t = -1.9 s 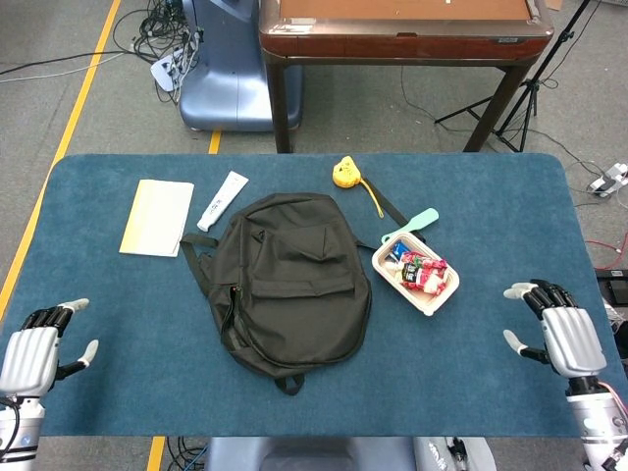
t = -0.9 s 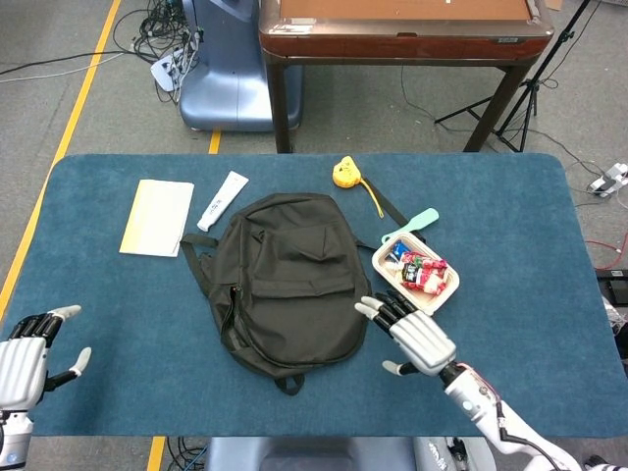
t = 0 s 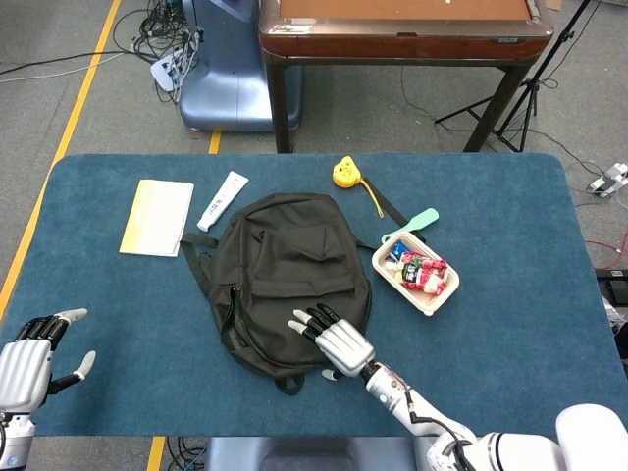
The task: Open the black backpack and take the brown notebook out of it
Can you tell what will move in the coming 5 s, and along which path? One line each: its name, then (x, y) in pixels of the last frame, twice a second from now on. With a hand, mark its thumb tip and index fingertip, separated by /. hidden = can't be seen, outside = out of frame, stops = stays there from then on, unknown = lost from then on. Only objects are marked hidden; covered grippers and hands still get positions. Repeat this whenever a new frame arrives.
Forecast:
left robot hand: (93, 353)/(85, 311) (93, 353)/(86, 312) (93, 353)/(86, 312) (92, 353)/(86, 312) (92, 349)/(85, 308) (117, 331)/(116, 296) (191, 337)/(195, 315) (224, 334)/(239, 313) (242, 332)/(268, 311) (251, 332)/(280, 313) (252, 328)/(282, 306)
right robot hand: (323, 373)/(289, 323) (325, 361)/(295, 308) (332, 355)/(303, 300) (330, 356)/(301, 301) (322, 338)/(302, 310) (311, 306)/(301, 287) (307, 272)/(303, 252) (305, 258)/(304, 239) (305, 253)/(306, 234) stops

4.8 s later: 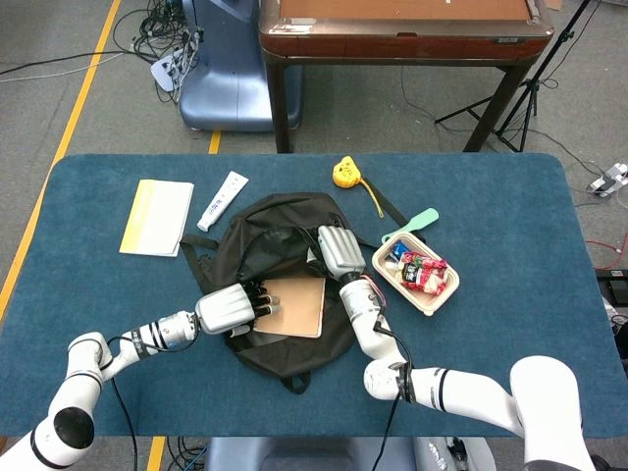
brown spiral notebook: (290, 303) (291, 303) (292, 303) (296, 301) (301, 300) (297, 302) (272, 308) (203, 283) (186, 253) (194, 234) (217, 261)
left robot hand: (251, 329)/(279, 308) (254, 327)/(287, 302) (256, 327)/(290, 298) (262, 325)/(287, 298) (274, 326)/(285, 306) (278, 325)/(278, 310) (245, 312)/(234, 304) (193, 282)/(176, 277) (184, 245)/(168, 243) (209, 242)/(198, 230) (233, 291)/(238, 244)
right robot hand: (309, 253)/(309, 235) (310, 252)/(311, 235) (310, 252)/(311, 235) (311, 251)/(312, 234) (313, 248)/(313, 232) (318, 249)/(317, 233) (316, 270)/(308, 251) (317, 315)/(302, 264) (351, 325)/(334, 266) (393, 310)/(387, 245) (427, 302)/(427, 236)

